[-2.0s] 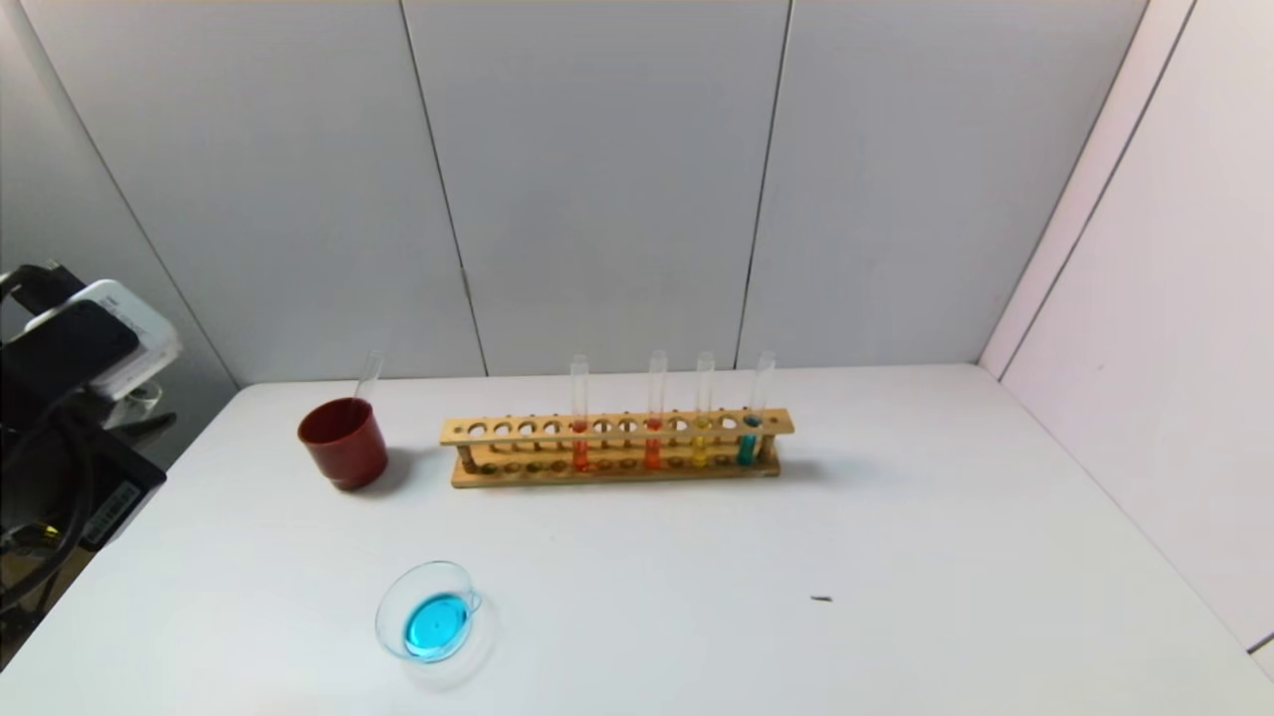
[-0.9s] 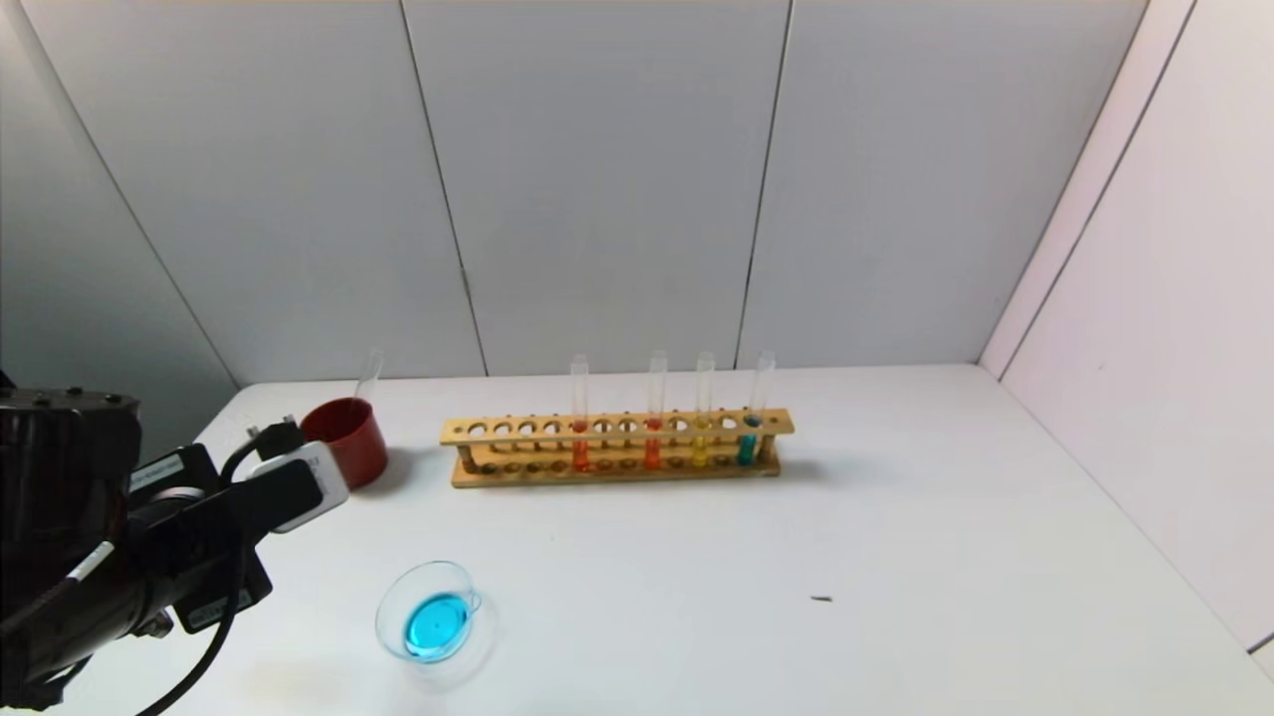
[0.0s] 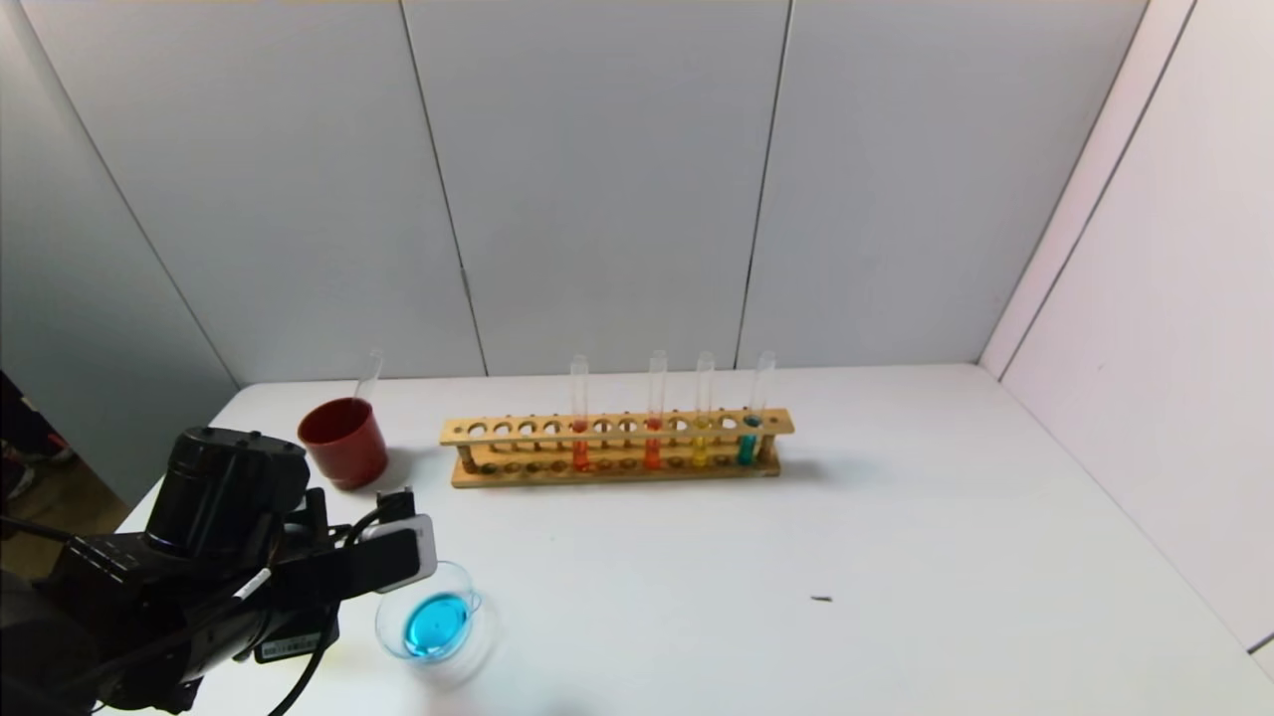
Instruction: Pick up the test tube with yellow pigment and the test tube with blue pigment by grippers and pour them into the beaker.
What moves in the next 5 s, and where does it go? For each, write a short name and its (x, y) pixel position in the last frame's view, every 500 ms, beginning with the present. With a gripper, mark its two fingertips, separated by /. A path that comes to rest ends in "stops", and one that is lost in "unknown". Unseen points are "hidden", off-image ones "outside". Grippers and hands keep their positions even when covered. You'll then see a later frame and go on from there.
glass test tube with yellow liquid: (263, 581) (285, 581) (297, 577) stops
robot's left gripper: (349, 541)/(351, 559) (362, 552)/(363, 569) (371, 548)/(371, 565) (372, 545)/(372, 562) (370, 543)/(370, 560) (359, 550)/(357, 566) (376, 555)/(373, 572) (368, 558)/(365, 575) (364, 562)/(360, 579) stops

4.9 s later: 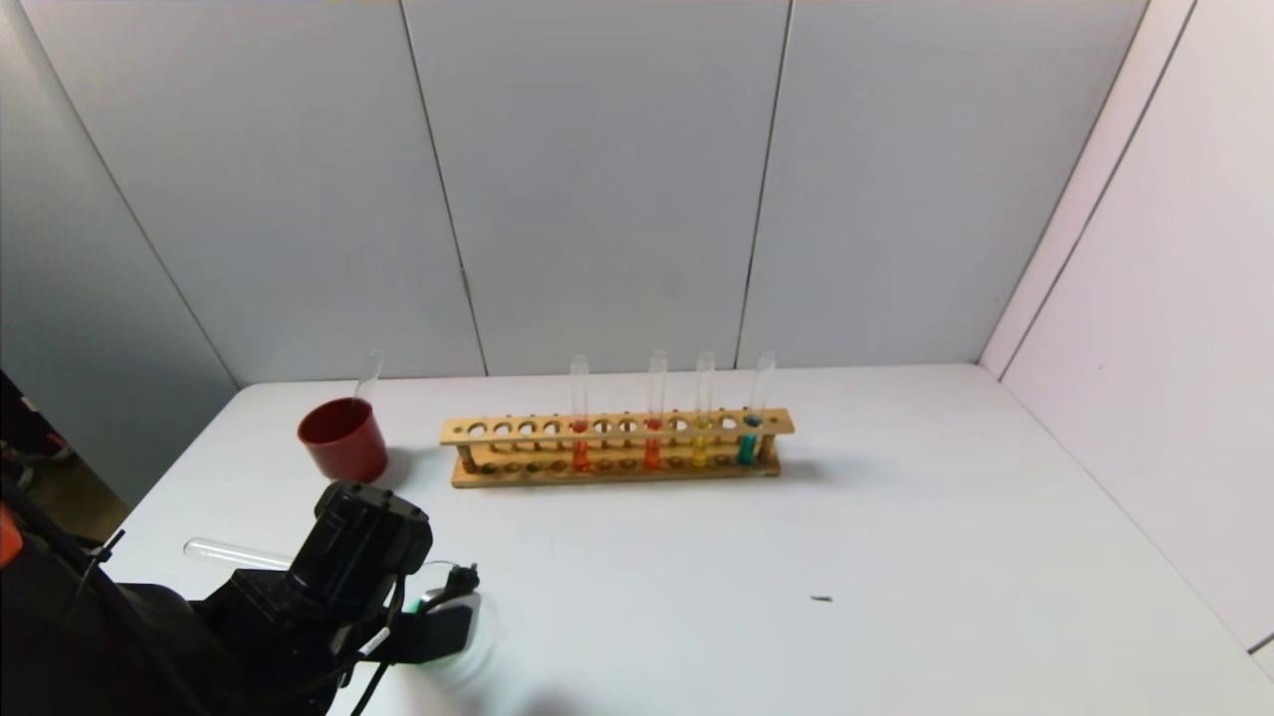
glass test tube with yellow liquid: (303, 571) (304, 561) (324, 541) (319, 532) (323, 537) (321, 544) (325, 539) (329, 500) (322, 445) hidden (269, 382)
robot's left gripper: (361, 567)/(357, 585) (361, 564)/(355, 581) (380, 547)/(373, 564) (375, 542)/(368, 558) (383, 548)/(374, 563) (378, 557)/(368, 573) (382, 559)/(372, 575) (406, 509)/(400, 524) (389, 409)/(392, 425) (317, 318)/(331, 332) (278, 317)/(297, 324)

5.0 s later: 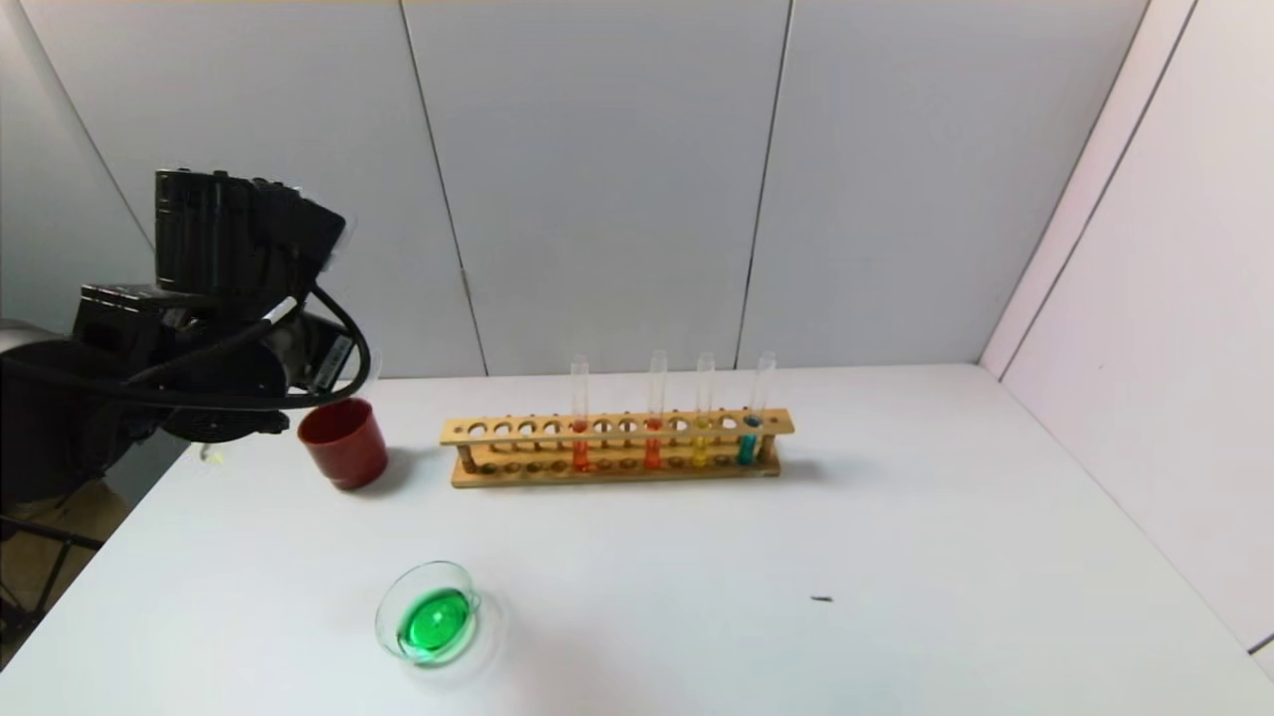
glass test tube with yellow liquid: (269, 382) (291, 350) (291, 336) (304, 334) (310, 370) (310, 394) (310, 406) (311, 416) stops
robot's left gripper: (278, 317)/(297, 324) (295, 293)/(313, 294) (282, 286)/(299, 285) (295, 288)/(310, 287) (302, 321)/(316, 320) (307, 346)/(321, 344) (309, 370)/(323, 369) (288, 380)/(341, 374) (249, 346)/(344, 338) (195, 323)/(305, 314) (50, 328)/(199, 314)

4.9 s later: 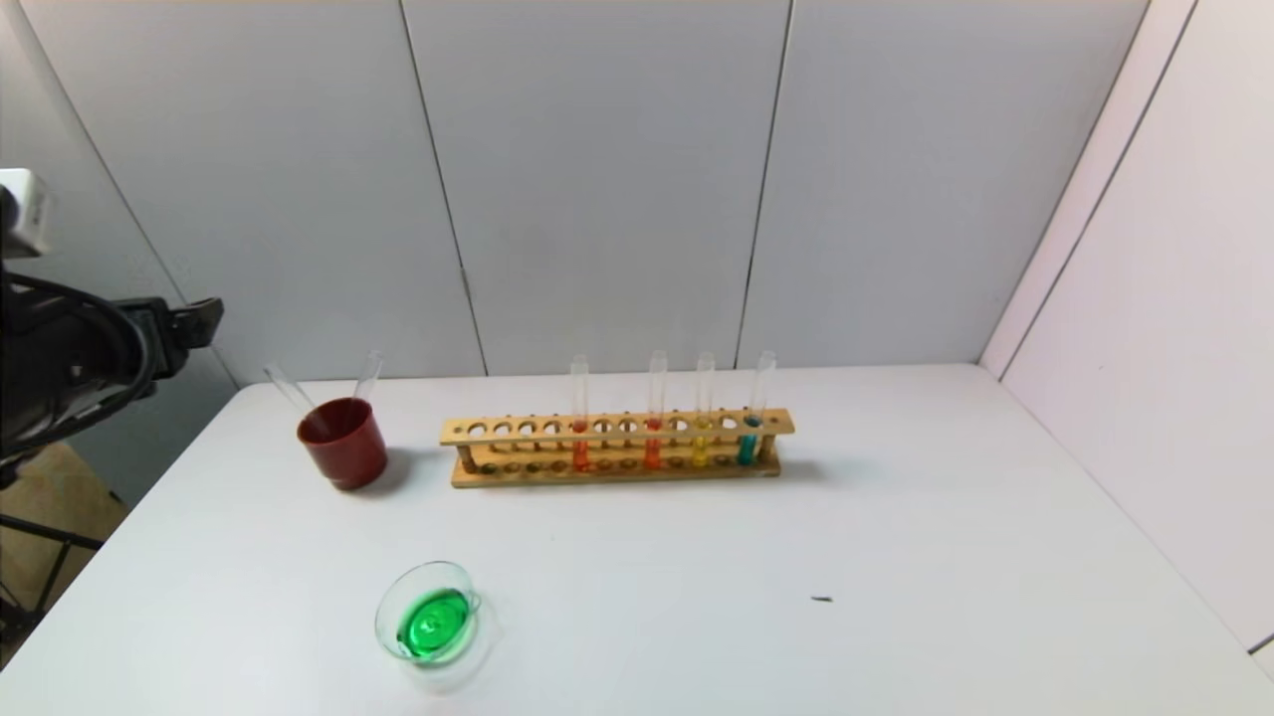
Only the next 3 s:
robot's left gripper: (75, 322)/(217, 309) outside/(25, 404) outside outside outside stops

